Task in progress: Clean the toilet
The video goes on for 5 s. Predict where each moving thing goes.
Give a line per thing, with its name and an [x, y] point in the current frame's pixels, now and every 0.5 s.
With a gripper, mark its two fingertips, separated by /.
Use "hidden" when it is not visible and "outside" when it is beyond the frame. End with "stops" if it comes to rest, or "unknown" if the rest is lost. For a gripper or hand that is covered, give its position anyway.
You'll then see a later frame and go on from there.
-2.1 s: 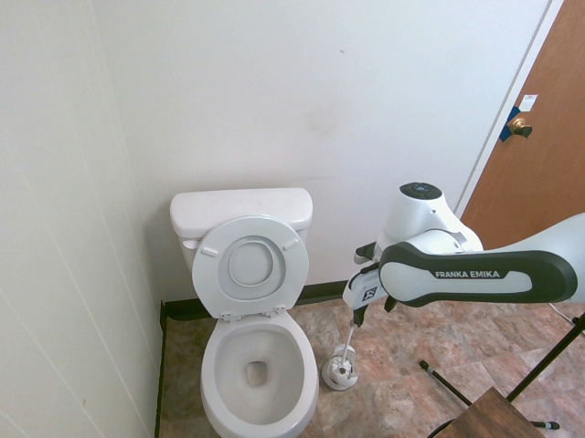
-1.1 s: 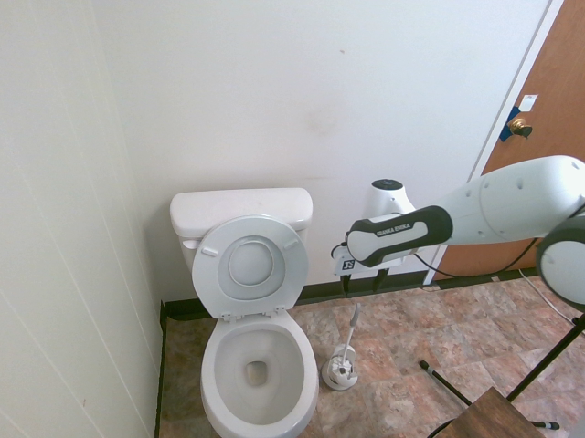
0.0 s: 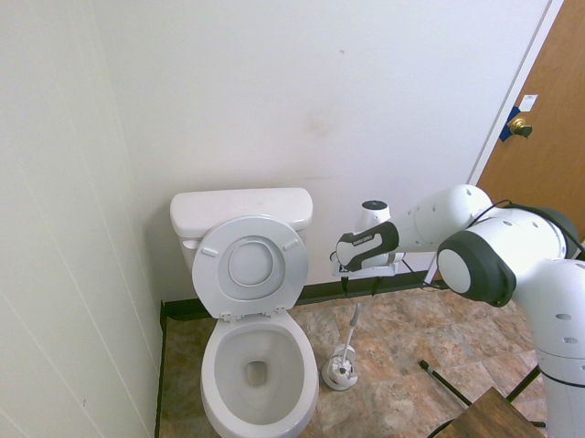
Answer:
white toilet brush: [347, 345] [347, 345] [347, 345] [347, 345] [347, 345] [347, 345] [349, 344] [355, 342] [363, 339] [371, 334] [372, 317]
robot gripper: [346, 297]/[372, 297] [345, 307]/[370, 307] [343, 315]/[368, 316] [343, 318]/[365, 319] [346, 318]/[361, 318] [350, 318]/[358, 318] [353, 318]/[359, 318] [361, 316]/[366, 317] [370, 315]/[377, 315] [380, 310]/[386, 310] [383, 293]/[390, 294]

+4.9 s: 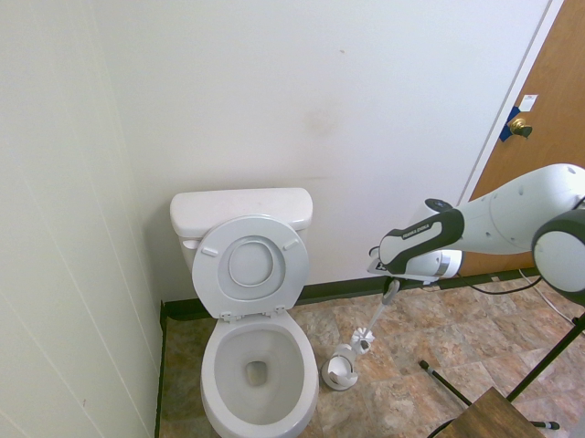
white toilet brush: [374, 319] [359, 304] [315, 321] [288, 325] [269, 331] [251, 337] [234, 345] [225, 357] [235, 377] [249, 363] [264, 349]
robot gripper: [385, 295]/[392, 296] [370, 279]/[378, 280] [324, 298]/[334, 299] [291, 305]/[300, 304] [268, 313]/[276, 311] [245, 320]/[253, 318] [223, 329]/[231, 326] [210, 346]/[217, 342] [220, 368]/[228, 363] [238, 353]/[246, 350] [255, 338]/[263, 336]

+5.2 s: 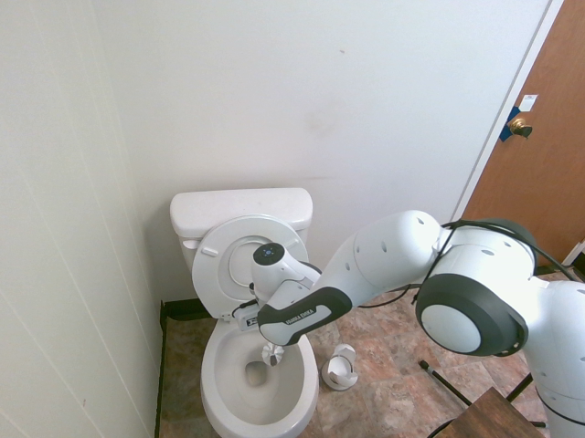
white toilet brush: [270, 343] [258, 339] [246, 336] [245, 331] [266, 323] [324, 299] [352, 304] [354, 318] [352, 334] [350, 343] [348, 345]
robot gripper: [262, 332]/[271, 330] [249, 327]/[258, 325] [236, 321]/[244, 319] [235, 314]/[244, 311] [258, 302]/[267, 300] [323, 274]/[331, 274] [353, 281]/[361, 282] [355, 295]/[363, 296] [353, 310]/[360, 311] [351, 320]/[358, 321] [350, 322]/[357, 323]

